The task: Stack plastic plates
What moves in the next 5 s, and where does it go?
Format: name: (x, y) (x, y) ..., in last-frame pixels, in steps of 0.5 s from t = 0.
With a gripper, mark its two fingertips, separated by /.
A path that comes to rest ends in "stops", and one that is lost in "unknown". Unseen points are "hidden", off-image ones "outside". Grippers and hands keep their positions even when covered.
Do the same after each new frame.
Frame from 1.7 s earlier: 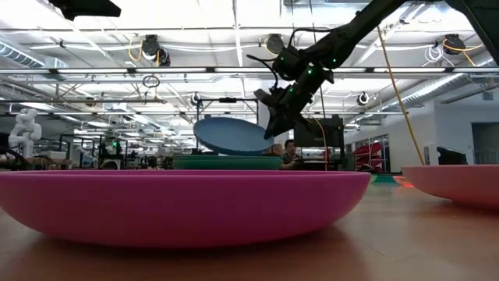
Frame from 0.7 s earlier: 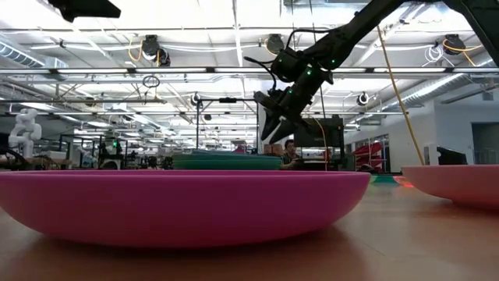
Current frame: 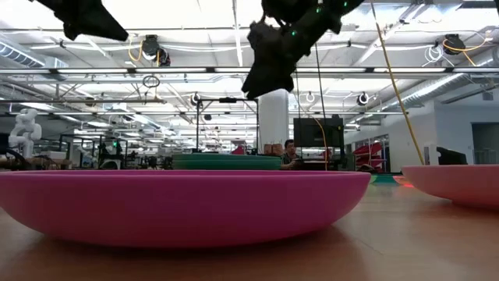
magenta plate: (180, 207) (180, 207) (180, 207) (180, 207) (180, 207) (182, 196) (193, 145) (203, 93) (231, 105) (242, 129) (247, 142)
robot's left gripper: (128, 40)/(129, 38) (142, 41)/(143, 39) (143, 37)/(143, 36) (143, 37)/(143, 36) (146, 31)/(146, 30) stops
robot's right gripper: (243, 92)/(248, 99) (233, 58)/(235, 69) (208, 62)/(215, 77) (264, 164)/(272, 168) (265, 181)/(274, 183) (259, 182)/(261, 182) (248, 173)/(248, 174) (238, 113)/(238, 113) (259, 114)/(259, 114) (277, 133)/(277, 133) (281, 138)/(282, 139)

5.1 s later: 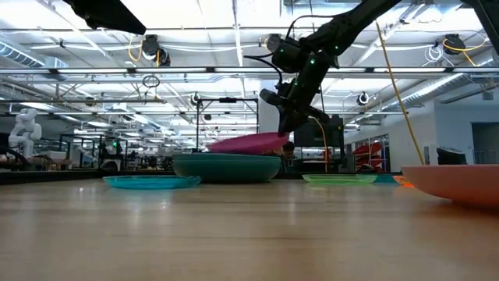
magenta plate: (249, 144) (240, 155) stops
salmon pink plate: (472, 186) (472, 186) (472, 186) (472, 186) (472, 186) (472, 186) (472, 186) (470, 181) (468, 185) (422, 175) (358, 159)
robot's left gripper: (145, 32)/(146, 31) (145, 32)/(146, 31) (145, 33)/(145, 32) (145, 33)/(145, 32) (148, 27)/(149, 26) (153, 15)/(154, 14) stops
robot's right gripper: (281, 138)/(282, 139) (279, 138)/(283, 139) (261, 116)/(266, 119) (264, 80)/(270, 89) (460, 104)/(454, 105) (422, 106)/(407, 110) (422, 135)/(403, 134) (442, 185)/(422, 182) (438, 186)/(431, 185) (403, 159)/(403, 159) (289, 105)/(289, 105)

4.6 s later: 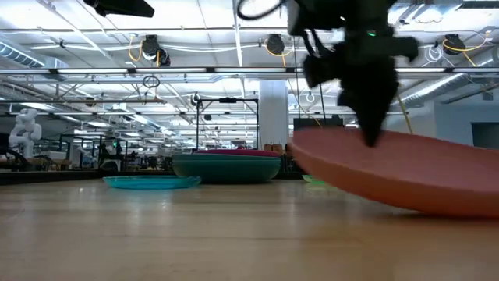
salmon pink plate: (410, 173) (344, 156) (279, 139) (251, 140) (241, 147) (235, 148) stops
robot's left gripper: (154, 14)/(154, 13) (153, 16)/(153, 15) (152, 18)/(152, 17) (150, 22)/(150, 21) (146, 32)/(146, 31) (145, 43)/(146, 42) (155, 48)/(156, 47) (147, 107)/(148, 108) (135, 161)/(133, 163) (135, 162)/(131, 166) (153, 169)/(145, 181)
robot's right gripper: (373, 147)/(373, 147) (284, 104)/(284, 104) (287, 124)/(287, 124) (283, 133)/(284, 134) (275, 129)/(284, 132) (290, 96)/(296, 100) (315, 98)/(320, 104) (322, 111)/(327, 116) (315, 88)/(319, 93) (316, 79)/(318, 86) (315, 79)/(318, 86)

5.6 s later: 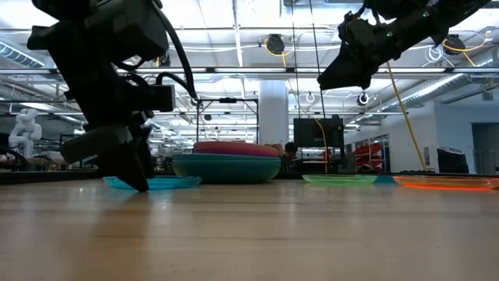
translucent blue plate: (152, 182) (152, 182) (152, 182) (152, 182) (152, 180) (149, 174) (145, 180) (142, 183) (142, 172) (143, 179) (143, 182)
robot's left gripper: (151, 183)/(144, 197) (147, 188)/(142, 196) (146, 186)/(143, 193) (146, 186)/(143, 192) (145, 187)/(144, 191) (141, 183)/(140, 185) (145, 161)/(145, 163) (144, 166)/(141, 172) (146, 167)/(143, 178) (147, 169)/(144, 180) (142, 165)/(138, 175)

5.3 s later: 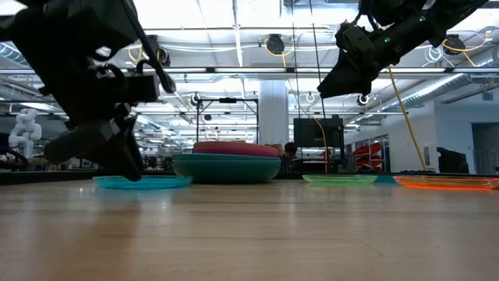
translucent blue plate: (143, 183) (143, 182) (143, 181) (142, 171) (159, 134) (199, 111) (222, 121) (235, 127) hidden hidden hidden
robot's left gripper: (144, 168)/(141, 178) (138, 176)/(135, 186) (138, 180)/(137, 183) (136, 172)/(136, 172) (145, 134)/(145, 134) (188, 110)/(188, 110) (226, 118)/(226, 118) (230, 120)/(230, 120) (231, 120)/(231, 121) (216, 103)/(214, 102) (182, 71)/(181, 71)
robot's right gripper: (317, 90)/(320, 96) (317, 90)/(320, 96) (317, 90)/(320, 96) (317, 90)/(320, 96) (317, 90)/(320, 96) (317, 90)/(320, 97) (317, 90)/(320, 96) (317, 90)/(320, 96) (317, 90)/(320, 96) (316, 87)/(321, 96) (307, 66)/(312, 75)

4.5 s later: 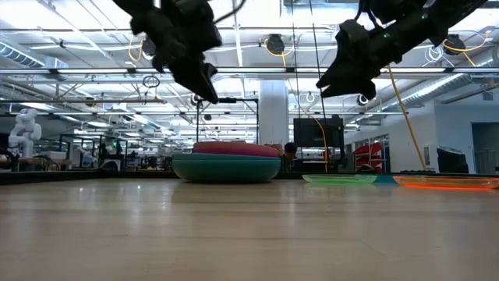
translucent green plate: (340, 180) (340, 180) (340, 180) (340, 180) (340, 180) (340, 180) (340, 180) (339, 174) (329, 148) (289, 121) (253, 118)
robot's left gripper: (216, 103)/(214, 102) (182, 71)/(181, 71) (159, 33)/(159, 32) (156, 37)/(155, 36) (149, 37)/(148, 36) (149, 37)/(148, 36) (149, 36)/(148, 35) (149, 36)/(148, 35) (149, 36)/(148, 35) (151, 34)/(150, 32) (154, 25)/(153, 24)
robot's right gripper: (316, 87)/(321, 96) (307, 66)/(312, 75) (304, 83)/(311, 87) (328, 133)/(326, 132) (353, 174)/(350, 170) (343, 178)/(342, 174) (344, 185)/(343, 182) (344, 180)/(344, 179) (331, 140)/(331, 140) (291, 113)/(291, 113) (255, 112)/(255, 112)

